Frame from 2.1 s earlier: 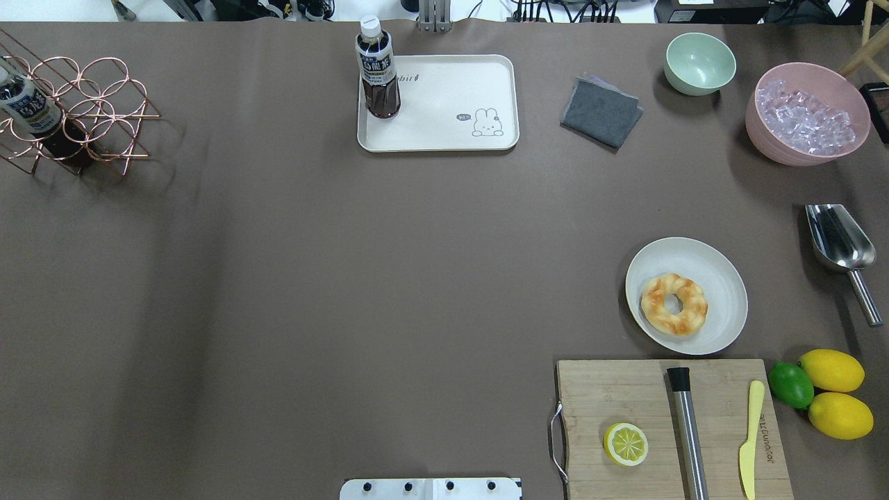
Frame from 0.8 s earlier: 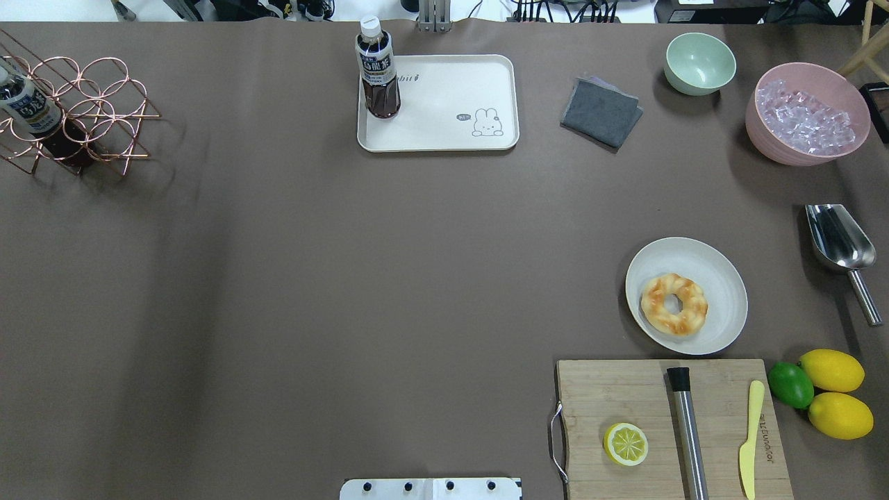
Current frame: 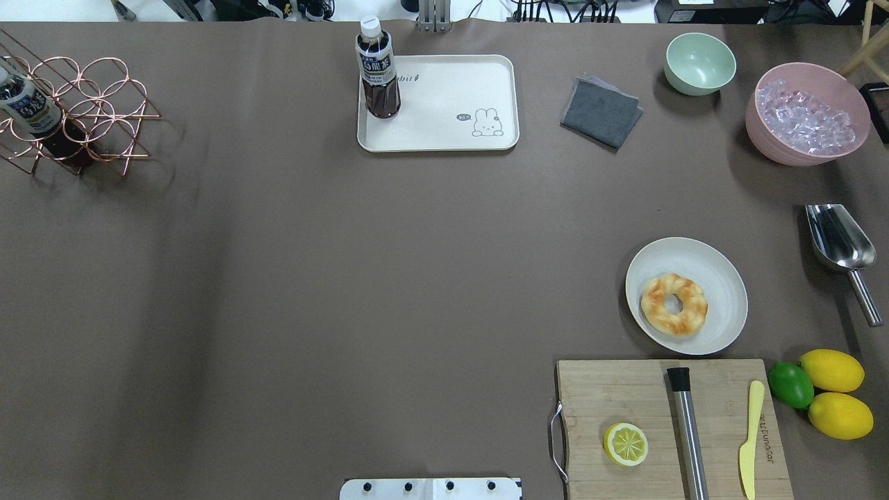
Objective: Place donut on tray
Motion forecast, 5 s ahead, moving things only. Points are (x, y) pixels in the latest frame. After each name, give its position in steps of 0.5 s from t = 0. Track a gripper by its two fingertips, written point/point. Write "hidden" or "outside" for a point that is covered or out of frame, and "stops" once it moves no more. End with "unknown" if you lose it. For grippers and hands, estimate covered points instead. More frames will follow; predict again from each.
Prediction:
white round plate: (686, 296) (686, 296) (686, 296) (686, 296) (686, 296) (686, 296) (685, 296) (678, 299) (658, 285) (595, 218) (555, 176)
golden ring donut: (674, 304) (674, 304) (674, 304) (674, 304) (674, 304) (674, 304) (673, 305) (665, 307) (646, 294) (582, 229) (543, 187)
black robot gripper: outside outside (800, 284)/(808, 276) (749, 288)/(756, 278) (710, 291)/(715, 278) (703, 290)/(707, 277) (714, 294)/(716, 282) (730, 296)/(731, 288) (713, 279)/(717, 278) (650, 218)/(654, 218) (609, 177)/(613, 178)

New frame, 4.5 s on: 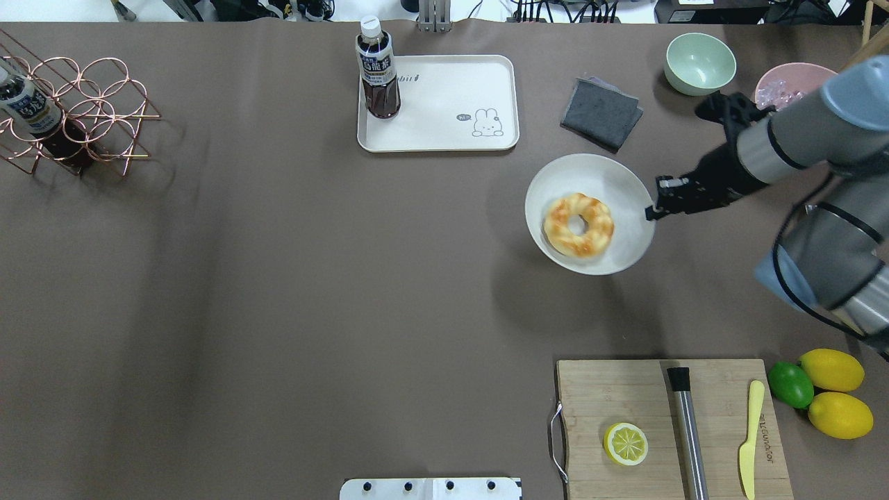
white round plate: (590, 214) (552, 173) (514, 132) (478, 94) (478, 94) (480, 104) stops
golden ring donut: (578, 225) (541, 184) (504, 143) (469, 104) (468, 104) (472, 109) stops
black robot gripper: (646, 214)/(650, 214) (606, 175)/(610, 175) (566, 135)/(570, 136) (529, 99)/(533, 100) (529, 99)/(533, 100) (524, 93)/(537, 97) (511, 83)/(548, 92) (509, 77)/(558, 89) (532, 87)/(584, 101) (623, 147)/(675, 159) (745, 204)/(795, 211)

